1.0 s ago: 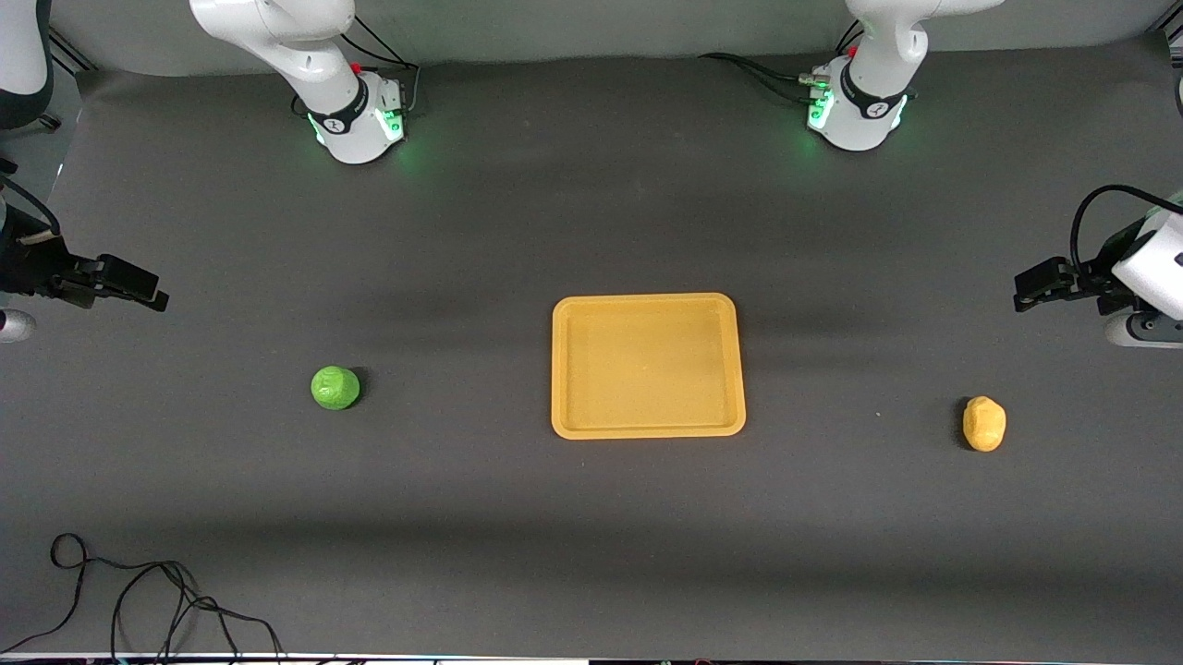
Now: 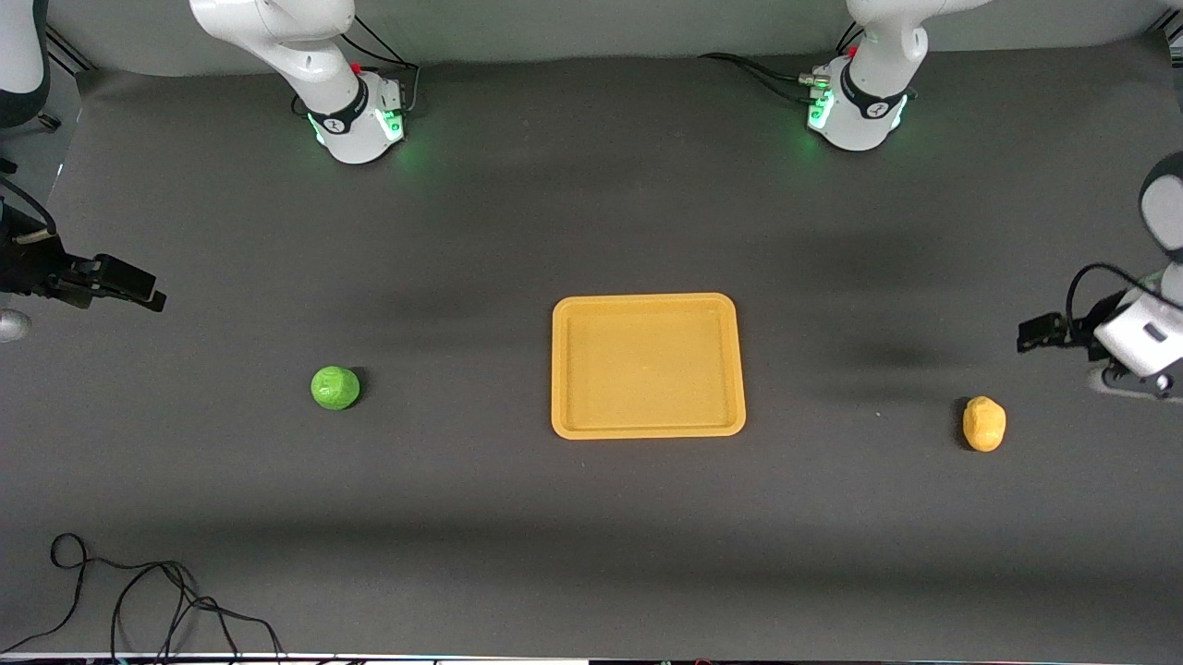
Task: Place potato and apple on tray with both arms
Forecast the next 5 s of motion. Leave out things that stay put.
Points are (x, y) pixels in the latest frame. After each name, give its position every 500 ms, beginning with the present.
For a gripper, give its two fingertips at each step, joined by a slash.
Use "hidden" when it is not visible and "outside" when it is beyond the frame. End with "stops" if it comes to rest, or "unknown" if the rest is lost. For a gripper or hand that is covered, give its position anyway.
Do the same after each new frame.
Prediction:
green apple: (335, 388) (335, 388) (335, 388) (335, 388) (335, 388) (335, 388) (335, 388) (316, 378) (276, 355) (338, 333) (542, 317)
yellow potato: (983, 423) (983, 423) (918, 410) (838, 395) (757, 379) (730, 372) (713, 368) stops
robot's left gripper: (1022, 347)/(1088, 355) (968, 412)/(1021, 426) (964, 415)/(1000, 426) (913, 411)/(944, 413) (740, 380)/(771, 378) (708, 368)/(739, 367) (705, 369)/(746, 367) (704, 372)/(753, 369) (774, 401)/(829, 394) (920, 374)/(989, 376) (972, 348)/(1045, 351)
robot's right gripper: (94, 302)/(161, 305) (93, 302)/(160, 305) (93, 304)/(160, 307) (111, 312)/(177, 313) (190, 337)/(255, 332) (253, 367)/(307, 365) (302, 392)/(350, 390) (318, 400)/(350, 398) (266, 381)/(303, 378) (302, 345)/(345, 343) (545, 303)/(586, 309)

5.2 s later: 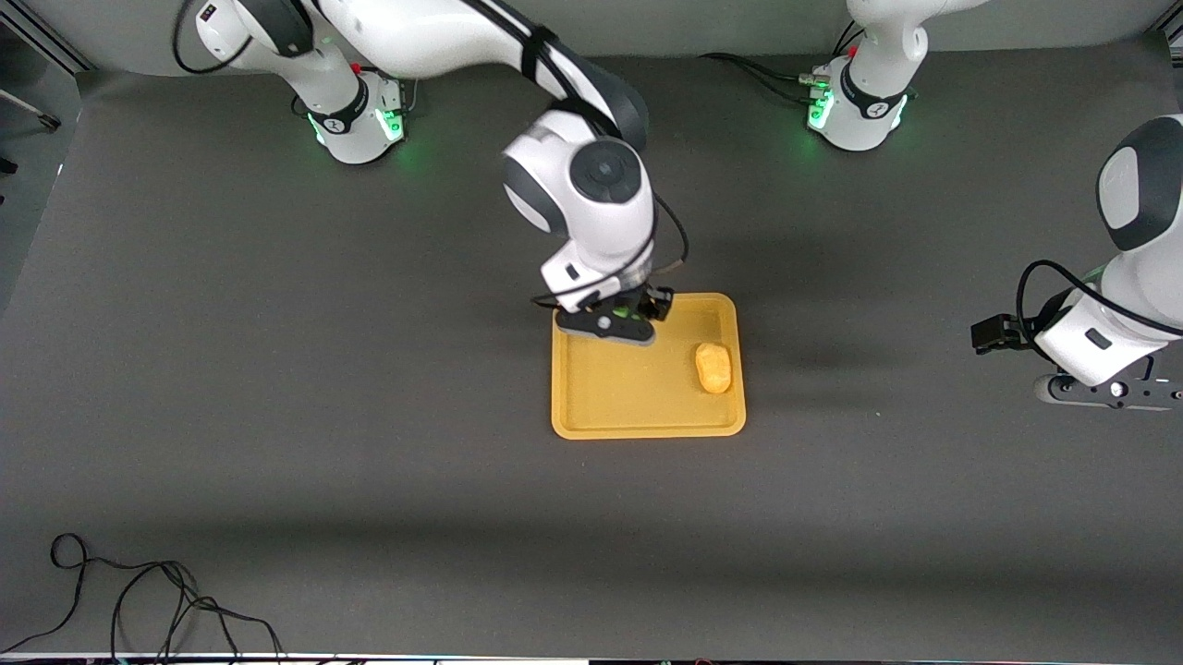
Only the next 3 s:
green apple: (632, 310) (635, 350) (636, 364) stops
robot's left gripper: (981, 347)/(1054, 351) (1007, 342)/(1083, 346) (1016, 319)/(1090, 326) (1025, 310)/(1104, 320) (1022, 313)/(1102, 324) (1022, 322)/(1100, 332) (1023, 327)/(1101, 336)
robot's right gripper: (602, 315)/(640, 321) (621, 360)/(654, 366) (615, 368)/(654, 374) (589, 337)/(647, 349) (414, 314)/(484, 328) (178, 310)/(248, 315) (93, 310)/(162, 312)

